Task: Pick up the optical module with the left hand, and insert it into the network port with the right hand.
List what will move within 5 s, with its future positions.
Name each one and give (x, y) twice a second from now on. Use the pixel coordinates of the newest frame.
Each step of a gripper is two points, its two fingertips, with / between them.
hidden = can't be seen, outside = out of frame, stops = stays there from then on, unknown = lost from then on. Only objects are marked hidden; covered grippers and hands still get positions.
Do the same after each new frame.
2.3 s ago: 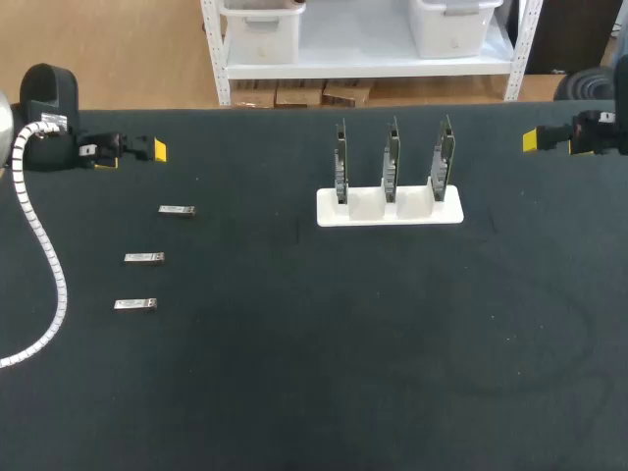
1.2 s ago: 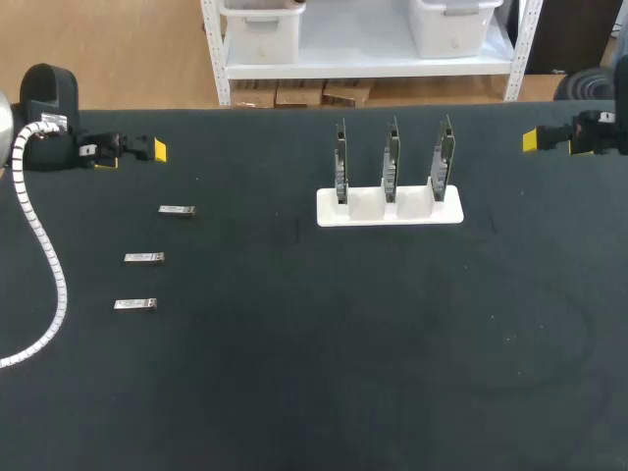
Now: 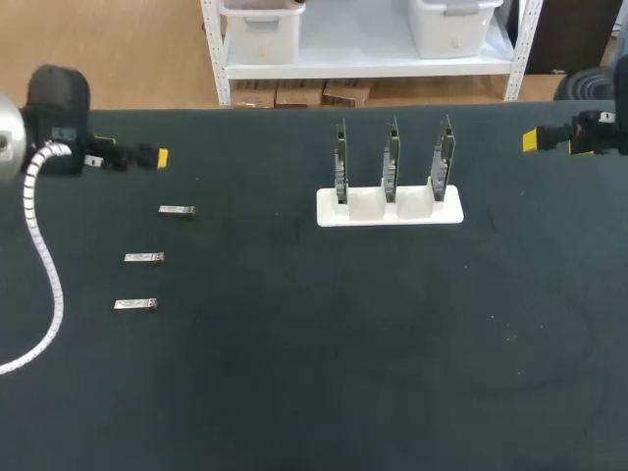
robot's left gripper: (112, 148)/(161, 159) (118, 134)/(158, 164) (131, 148)/(153, 190) (142, 163)/(154, 208) (146, 164)/(160, 206) (149, 180)/(146, 231) (161, 177)/(156, 224) (165, 181)/(162, 225) (161, 193)/(160, 235) stops

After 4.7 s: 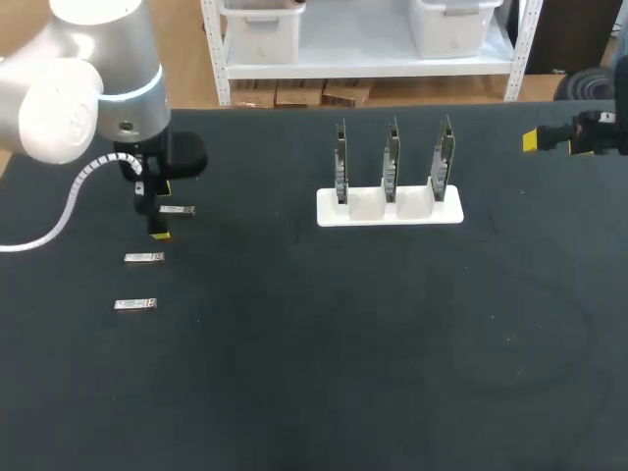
silver optical module: (177, 211) (177, 211) (179, 181) (182, 151) (185, 121) (198, 118) (234, 97) (253, 79) (276, 69) (322, 78) (341, 79)
robot's left gripper: (164, 195)/(163, 235) (165, 196)/(164, 235) (167, 210)/(167, 220) (174, 182)/(175, 187) (172, 132)/(173, 136) (183, 132)/(185, 136) (243, 109)/(244, 112) (246, 107)/(246, 110) (288, 78)/(289, 83) (320, 95)/(321, 100) (340, 96)/(341, 100)

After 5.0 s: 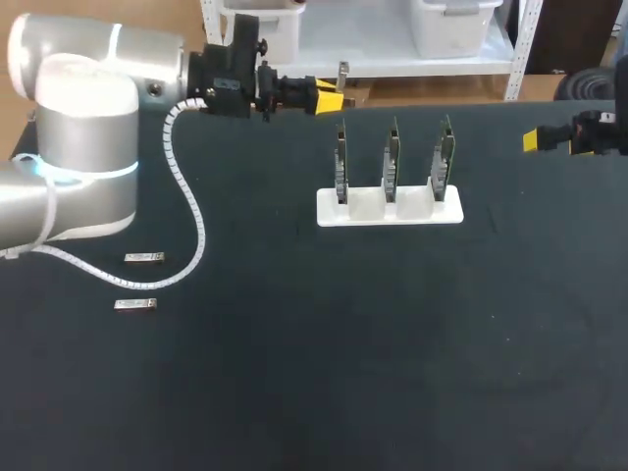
silver optical module: (341, 79) (343, 80) (337, 87) (336, 90) (339, 92) stops
robot's left gripper: (340, 96)/(341, 100) (341, 98)/(341, 101) (336, 105)/(337, 108) (337, 107)/(337, 111) (342, 106)/(342, 110) stops
robot's right gripper: (528, 145)/(570, 149) (528, 145)/(570, 149) (528, 146)/(570, 149) (528, 146)/(570, 149) (528, 145)/(570, 149) (528, 145)/(570, 149) (528, 145)/(570, 149) (501, 110)/(540, 92) (469, 97)/(502, 79) (450, 98)/(474, 72) (401, 95)/(416, 66)

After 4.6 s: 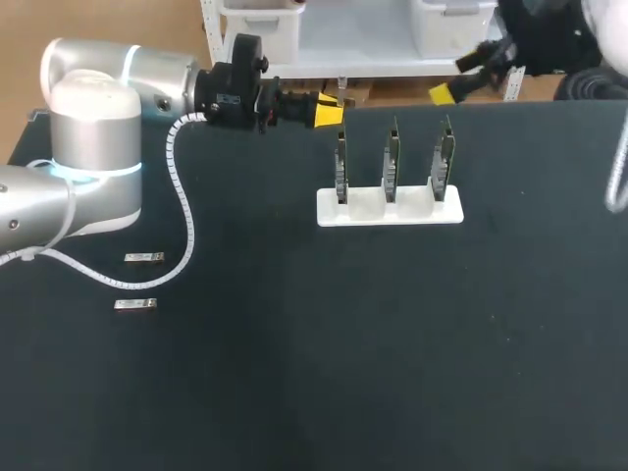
robot's left gripper: (342, 110)/(341, 114) (342, 110)/(341, 114) (342, 110)/(341, 114) (341, 110)/(341, 114) (342, 110)/(341, 114) (342, 110)/(341, 114) (342, 110)/(341, 114) (342, 110)/(341, 114) (341, 109)/(340, 113) (343, 107)/(342, 115) (344, 97)/(340, 126)
robot's right gripper: (435, 96)/(458, 68) (396, 96)/(408, 67) (385, 102)/(385, 72) (369, 94)/(367, 65) (358, 97)/(356, 71) (345, 99)/(342, 73) (338, 98)/(336, 72) (337, 95)/(335, 72) (340, 83)/(339, 79) (346, 81)/(346, 77) (351, 80)/(351, 76)

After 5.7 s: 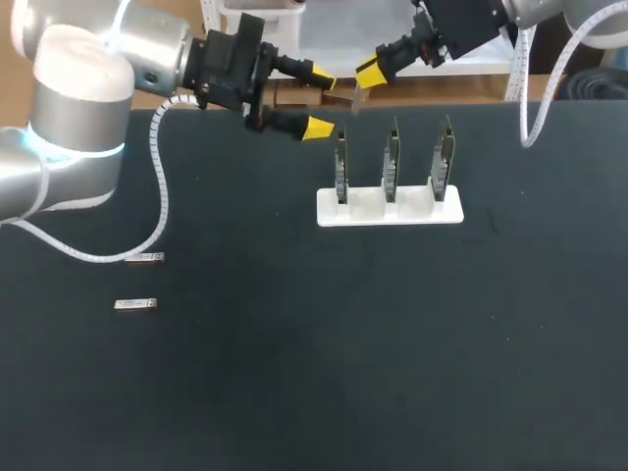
robot's left gripper: (331, 86)/(329, 128) (316, 100)/(318, 142) (317, 108)/(320, 148) (316, 109)/(320, 148) (318, 107)/(322, 146) (316, 116)/(318, 157) (318, 118)/(321, 159) stops

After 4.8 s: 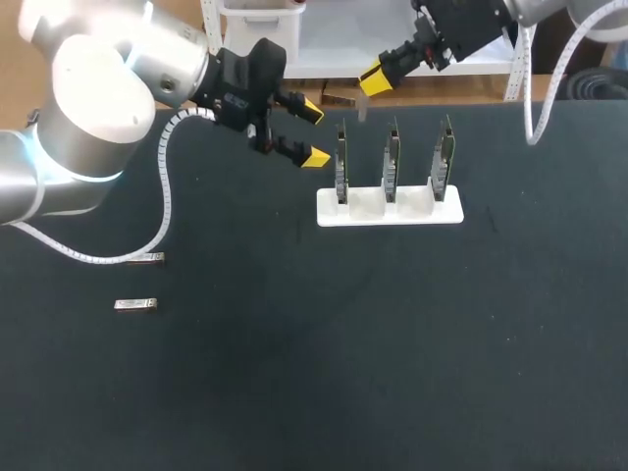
silver optical module: (363, 105) (360, 104) (357, 107) (350, 111) (345, 114) (343, 118) stops
robot's right gripper: (364, 88)/(363, 84) (360, 87)/(360, 82) (356, 90)/(356, 86) (345, 96)/(345, 92) (341, 99)/(341, 95) stops

